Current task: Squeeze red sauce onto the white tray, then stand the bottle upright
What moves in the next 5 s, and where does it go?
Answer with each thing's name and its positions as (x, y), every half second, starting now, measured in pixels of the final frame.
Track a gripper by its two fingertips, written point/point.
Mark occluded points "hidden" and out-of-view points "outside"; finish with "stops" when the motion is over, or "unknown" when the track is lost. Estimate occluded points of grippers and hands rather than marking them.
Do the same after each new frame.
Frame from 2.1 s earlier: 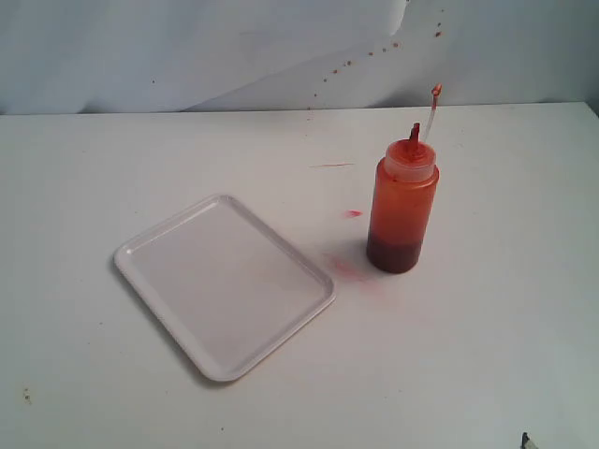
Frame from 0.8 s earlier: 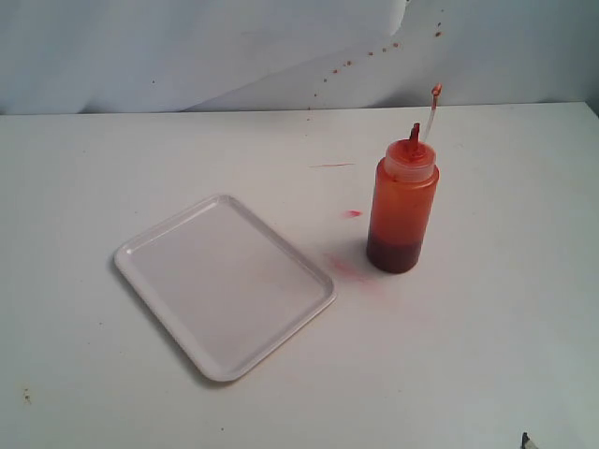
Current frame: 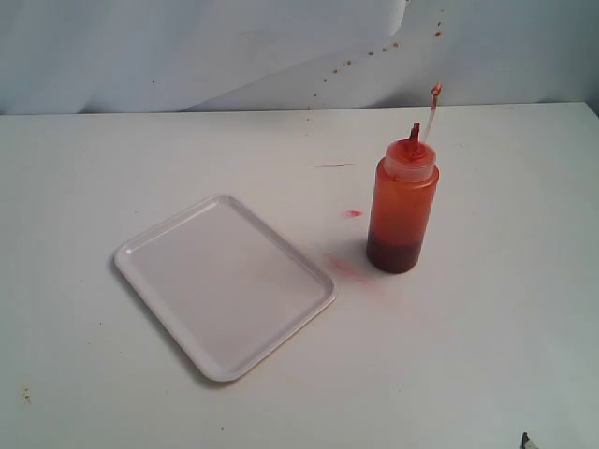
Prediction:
robot's left gripper: outside outside outside (42, 151)/(42, 151) (166, 179)/(166, 179) (244, 159)/(244, 159) (296, 210)/(296, 210) (279, 173)/(307, 211) (323, 201)/(352, 257) (371, 214)/(396, 269) (391, 217)/(415, 277)

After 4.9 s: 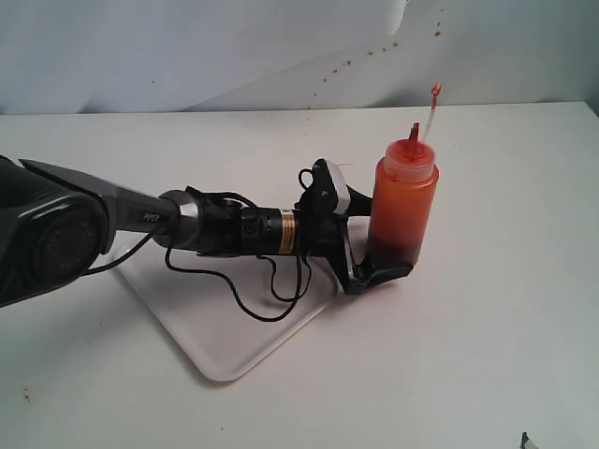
red sauce squeeze bottle: (402, 206) (406, 206) (410, 194) (404, 185) (377, 133) (307, 82) hidden hidden hidden (114, 127) (125, 133)
robot's left gripper: (387, 211)/(412, 268) (409, 218)/(436, 277) (400, 215)/(424, 250) (400, 212)/(422, 248) (393, 176)/(409, 211) (259, 101)/(283, 139) outside outside/(35, 49) outside/(24, 108) (44, 52)/(47, 122) (76, 55)/(51, 114)

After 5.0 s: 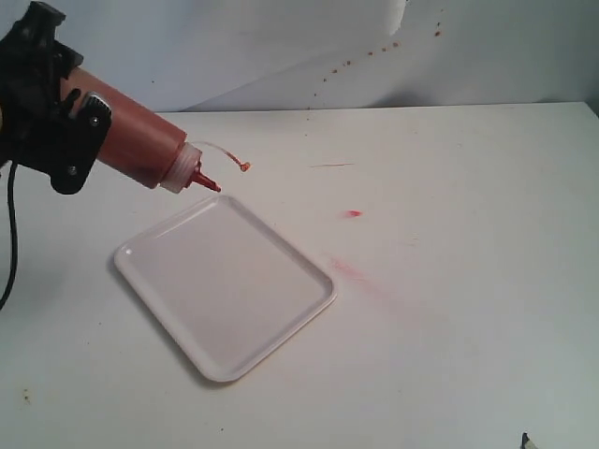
red sauce squeeze bottle: (125, 133) (155, 149) (158, 156) (155, 159) (154, 160) (152, 160) stops
robot's left gripper: (76, 55)/(51, 114) (136, 62)/(97, 112) (136, 64)/(90, 107) (137, 65)/(88, 106) (137, 65)/(88, 106) (137, 65)/(88, 105) (136, 65)/(87, 105) (134, 65)/(84, 104) stops
robot's right gripper: outside (372, 35)/(412, 22) (302, 158)/(355, 107) (255, 174)/(305, 127) (176, 189)/(223, 139) (174, 201)/(218, 151) (135, 195)/(180, 149) (130, 190)/(170, 152) (130, 189)/(170, 152) (140, 204)/(197, 145) (133, 203)/(188, 142)

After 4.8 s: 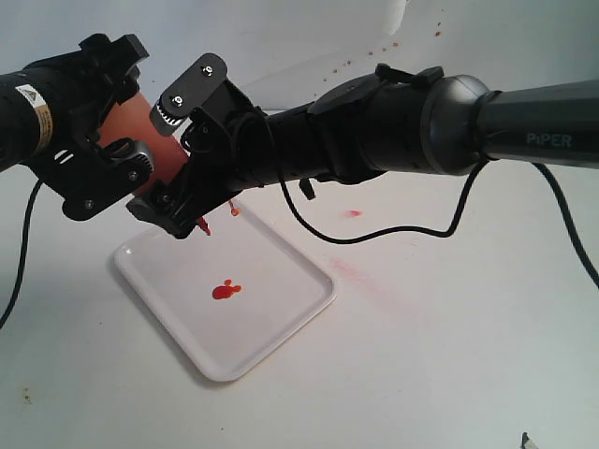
red sauce squeeze bottle: (149, 157) (149, 157) (148, 158) (148, 158) (150, 155) (153, 151) (157, 147) (142, 143) (124, 139) (111, 135) (130, 128)
robot's left gripper: (133, 65)/(82, 103) (133, 66)/(82, 102) (133, 66)/(82, 102) (133, 66)/(82, 103) (133, 66)/(82, 103) (133, 66)/(82, 103) (132, 64)/(83, 105) (119, 114)/(86, 167) (41, 122)/(41, 194) (20, 110)/(61, 185) (35, 120)/(83, 190)
robot's right gripper: (136, 208)/(192, 148) (130, 214)/(183, 153) (123, 212)/(170, 151) (134, 200)/(167, 158) (137, 195)/(188, 139) (137, 192)/(189, 125) (186, 185)/(231, 110) (217, 82)/(230, 66) outside (304, 34)/(304, 34) (298, 121)/(301, 120)

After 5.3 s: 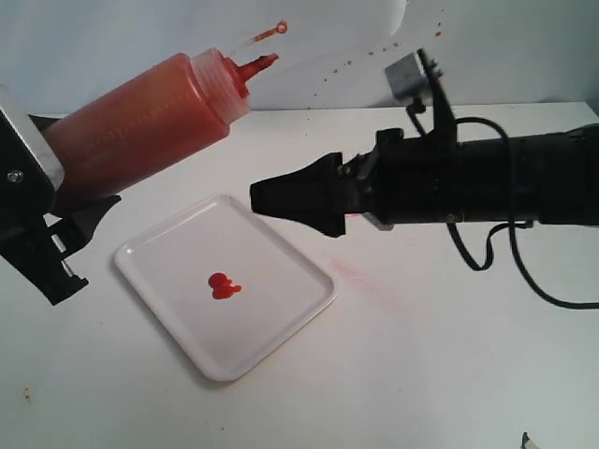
red sauce squeeze bottle: (144, 127) (176, 144) (203, 169) (226, 164) (241, 140) (245, 127) (244, 122) (247, 125) (249, 126) (335, 94) (384, 154)
robot's left gripper: (62, 125)/(110, 195) (110, 144)/(154, 216) (146, 168)/(186, 236) (190, 180)/(226, 245) (249, 173)/(287, 228) (254, 145)/(295, 197) (267, 158)/(305, 205) (265, 161)/(303, 208) (247, 154)/(307, 220) (227, 171)/(290, 232) (223, 172)/(285, 236)
robot's right gripper: (255, 195)/(300, 186) (203, 188)/(233, 158) (203, 205)/(223, 151) (203, 186)/(221, 137) (203, 186)/(222, 133) (203, 189)/(222, 132) (197, 183)/(213, 122) (199, 184)/(213, 126) (201, 190)/(214, 132) (290, 129)/(314, 87) (349, 179)/(374, 155)

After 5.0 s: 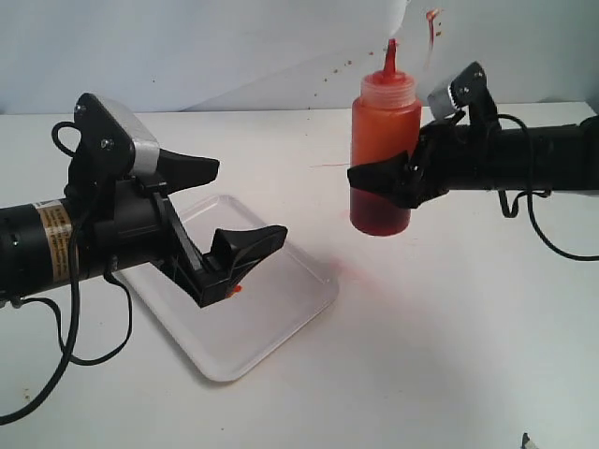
red sauce squeeze bottle: (384, 154) (385, 163) (386, 179) (385, 184) (385, 190) (387, 192) (389, 194) stops
robot's right gripper: (349, 179)/(374, 155) (352, 186)/(377, 162) (357, 201)/(383, 179) (356, 208)/(380, 184) (349, 219)/(385, 184) (357, 218)/(394, 186) (361, 196)/(404, 173) (373, 157)/(425, 136) (388, 107)/(450, 89) outside outside

